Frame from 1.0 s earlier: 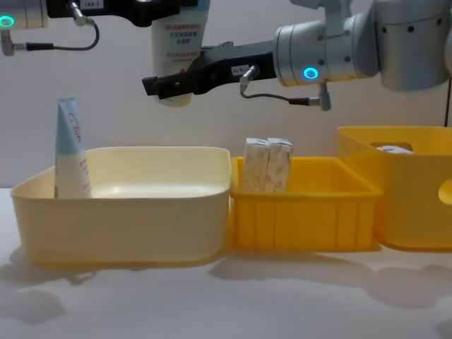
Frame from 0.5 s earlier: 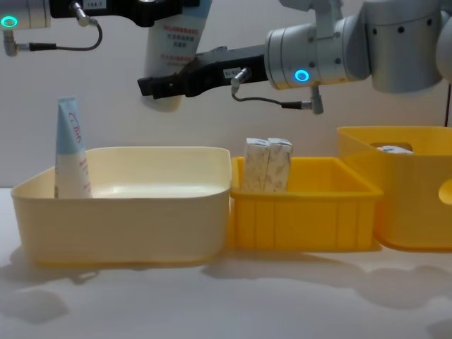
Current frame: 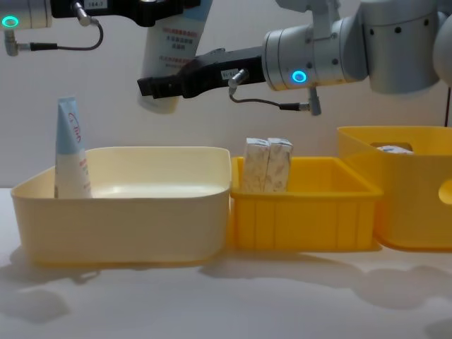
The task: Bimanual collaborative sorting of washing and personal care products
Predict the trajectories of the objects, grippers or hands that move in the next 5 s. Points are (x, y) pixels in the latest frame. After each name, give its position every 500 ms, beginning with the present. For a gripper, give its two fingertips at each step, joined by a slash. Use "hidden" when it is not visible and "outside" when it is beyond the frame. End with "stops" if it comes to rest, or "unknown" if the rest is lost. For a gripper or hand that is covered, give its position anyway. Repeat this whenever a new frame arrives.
white and blue cleanser tube: (174, 49) (174, 49) (174, 49) (203, 42) (267, 30) (343, 18) (422, 20) (435, 35) (427, 72) hidden hidden
white patterned tissue pack: (394, 177) (394, 177) (394, 177) (394, 177) (394, 177) (394, 177) (394, 177) (394, 177) (393, 177) (387, 177) (381, 177)
left gripper: (182, 8)/(200, 2) (182, 8)/(200, 2) (189, 11)/(206, 5) (194, 19)/(211, 11) stops
right gripper: (154, 89)/(141, 87) (153, 89)/(140, 87) (153, 89)/(140, 87) (183, 79)/(171, 78) (247, 61)/(237, 60) (324, 43)/(316, 42) (395, 44)/(399, 42) (412, 63)/(422, 64) (405, 85)/(427, 88) (393, 97)/(422, 101) (391, 99)/(420, 105)

